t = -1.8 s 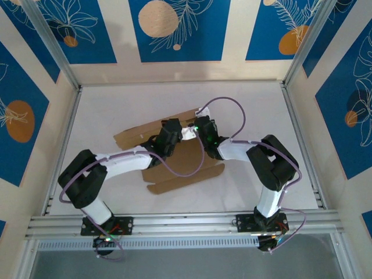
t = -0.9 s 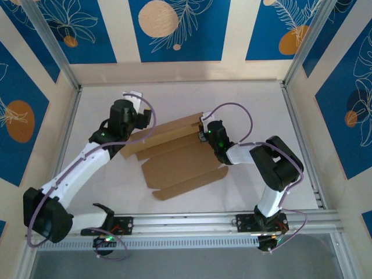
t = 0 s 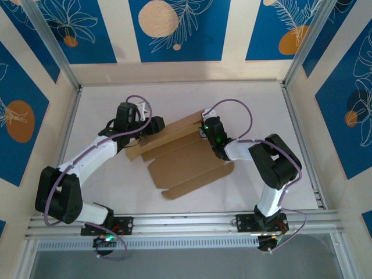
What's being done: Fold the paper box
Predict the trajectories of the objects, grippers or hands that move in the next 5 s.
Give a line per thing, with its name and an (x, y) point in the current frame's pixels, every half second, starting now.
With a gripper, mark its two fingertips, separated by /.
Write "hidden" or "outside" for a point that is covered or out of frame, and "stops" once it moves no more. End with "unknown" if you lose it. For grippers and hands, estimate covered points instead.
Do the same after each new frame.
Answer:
robot's left gripper: (157, 126)/(165, 123) (153, 127)/(162, 126) (157, 112)/(169, 112) (177, 112)/(185, 113) (185, 114)/(190, 113) (187, 115)/(189, 115) (192, 114)/(192, 114) (192, 116)/(192, 115) (173, 95)/(178, 95) (147, 115)/(154, 113) (142, 136)/(152, 129)
robot's right gripper: (205, 122)/(207, 121) (205, 125)/(219, 122) (217, 116)/(227, 115) (202, 126)/(213, 122) (203, 122)/(209, 119) (202, 124)/(203, 123) (203, 121)/(204, 120) (205, 122)/(213, 121) (210, 120)/(222, 118) (214, 98)/(223, 97) (199, 117)/(209, 115)

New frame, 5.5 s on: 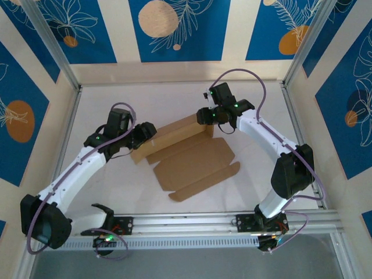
brown cardboard box: (185, 156) (187, 155) (190, 154) (191, 152) (192, 151) (193, 149) (192, 148) (190, 147) (188, 146) (187, 146) (186, 145)
robot's left gripper: (146, 138)/(155, 131) (147, 141)/(155, 134) (152, 138)/(159, 131) (157, 135)/(161, 130) (157, 135)/(162, 130) (158, 133)/(163, 128) (163, 128)/(167, 123) (166, 126)/(169, 121) (145, 130)/(155, 123) (142, 151)/(148, 146) (143, 148)/(151, 142)
robot's right gripper: (200, 118)/(209, 117) (201, 119)/(210, 118) (199, 121)/(208, 120) (200, 124)/(208, 123) (212, 107)/(222, 107) (215, 110)/(222, 111) (217, 111)/(223, 114) (216, 113)/(221, 115) (215, 112)/(221, 115) stops

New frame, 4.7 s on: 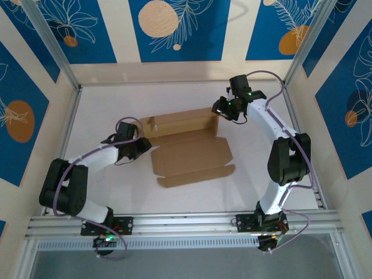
brown cardboard box: (187, 146) (185, 144) (183, 143) (182, 141) (181, 140) (181, 140) (180, 141) (180, 141) (178, 141) stops
robot's left gripper: (143, 151)/(149, 146) (144, 147)/(152, 141) (150, 135)/(156, 132) (144, 135)/(153, 130) (148, 132)/(156, 126) (144, 134)/(152, 128) (146, 136)/(146, 136) (144, 136)/(144, 136) (138, 132)/(138, 132) (142, 132)/(142, 132) (144, 128)/(144, 128)

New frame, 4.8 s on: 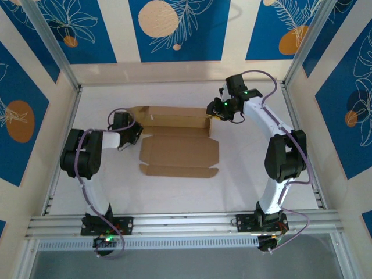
robot's left gripper: (143, 130)/(143, 130) (145, 125)/(145, 125) (156, 125)/(156, 125) (157, 127)/(158, 126) (145, 125)/(147, 122) (104, 107)/(108, 104) (126, 115)/(130, 111) (144, 114)/(148, 111) (148, 113)/(152, 112) (152, 117)/(156, 116) (105, 90)/(113, 87)

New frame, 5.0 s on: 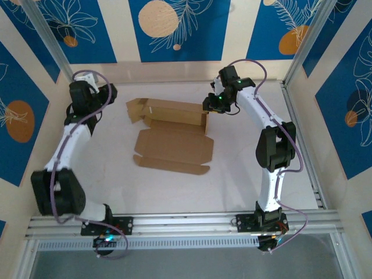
brown cardboard box: (173, 135) (173, 135) (178, 139) (183, 144) (184, 145) (185, 146) (189, 148) stops
robot's left gripper: (105, 90)/(113, 87) (121, 102)/(127, 99) (138, 108)/(144, 108) (138, 120)/(145, 121) (133, 126)/(143, 127) (136, 132)/(146, 135) (137, 137)/(148, 141) (138, 141)/(149, 143) (139, 138)/(151, 134) (146, 139)/(155, 135) (150, 129)/(158, 126)
robot's right gripper: (205, 110)/(210, 111) (204, 110)/(210, 111) (206, 110)/(211, 111) (205, 110)/(212, 111) (204, 110)/(211, 111) (203, 110)/(211, 111) (203, 109)/(211, 111) (205, 110)/(212, 112) (206, 110)/(212, 112) (206, 110)/(212, 112) (211, 111)/(221, 112)

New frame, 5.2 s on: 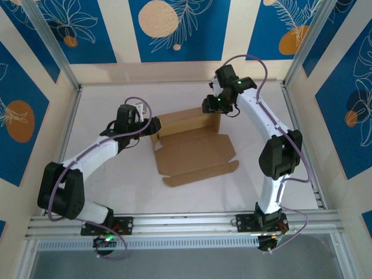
brown cardboard box: (192, 146) (195, 145) (194, 145) (193, 145) (197, 144) (200, 143) (200, 142) (200, 141) (199, 141) (198, 140) (196, 138)
robot's left gripper: (153, 125)/(160, 124) (157, 124)/(164, 122) (154, 125)/(164, 123) (128, 114)/(138, 112) (143, 129)/(154, 130) (148, 133)/(160, 138) (144, 131)/(157, 135) (146, 134)/(159, 138) (151, 134)/(165, 139) (153, 128)/(167, 133) (151, 121)/(166, 126)
robot's right gripper: (205, 111)/(214, 111) (189, 111)/(195, 110) (189, 113)/(194, 113) (188, 113)/(193, 113) (188, 113)/(194, 113) (189, 113)/(195, 113) (186, 109)/(192, 109) stops

